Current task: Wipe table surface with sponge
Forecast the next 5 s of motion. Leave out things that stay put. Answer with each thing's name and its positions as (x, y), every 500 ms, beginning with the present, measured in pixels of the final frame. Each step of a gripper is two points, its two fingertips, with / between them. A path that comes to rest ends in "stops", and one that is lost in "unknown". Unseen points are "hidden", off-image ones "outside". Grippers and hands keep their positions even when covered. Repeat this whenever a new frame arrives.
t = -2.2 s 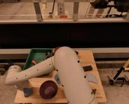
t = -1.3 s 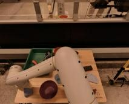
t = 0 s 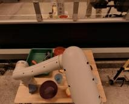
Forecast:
blue sponge: (33, 89) (28, 90) (26, 95) (27, 97) (30, 93) (32, 89) (30, 87) (27, 89) (26, 94) (27, 96) (33, 95)
robot's right gripper: (32, 84)/(31, 84) (27, 85)/(26, 85) (24, 91)/(23, 91) (26, 93)/(25, 94) (30, 92)/(29, 92) (32, 84)/(31, 85) (28, 82)/(27, 82) (25, 85)/(24, 85) (24, 90)/(23, 90) (25, 91)/(24, 92) (32, 91)/(31, 91)

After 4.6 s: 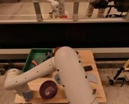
blue sponge: (28, 96) (34, 95) (32, 91) (30, 88) (28, 92) (27, 95) (28, 96) (32, 94) (36, 89) (31, 85) (27, 87)
robot's right gripper: (26, 92)/(25, 92) (33, 90)/(32, 91) (32, 86)/(32, 86) (28, 83)/(27, 84) (25, 86)/(24, 86) (24, 92)/(23, 93) (25, 93)/(24, 94) (33, 90)/(33, 90) (35, 84)/(34, 85) (29, 80)/(28, 81) (25, 83)/(25, 83)

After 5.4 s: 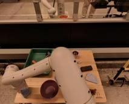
blue sponge: (25, 92) (27, 97) (32, 96) (34, 90) (31, 86) (27, 87) (26, 89) (27, 91) (28, 94) (29, 92) (31, 91)
robot's right gripper: (24, 89)/(23, 89) (25, 93)/(24, 93) (30, 92)/(29, 93) (32, 86)/(31, 87) (29, 81)/(28, 82) (24, 83)/(23, 84) (24, 86)/(23, 86) (24, 86)/(23, 86) (25, 92)/(24, 93) (29, 90)/(28, 91) (31, 86)/(30, 86)

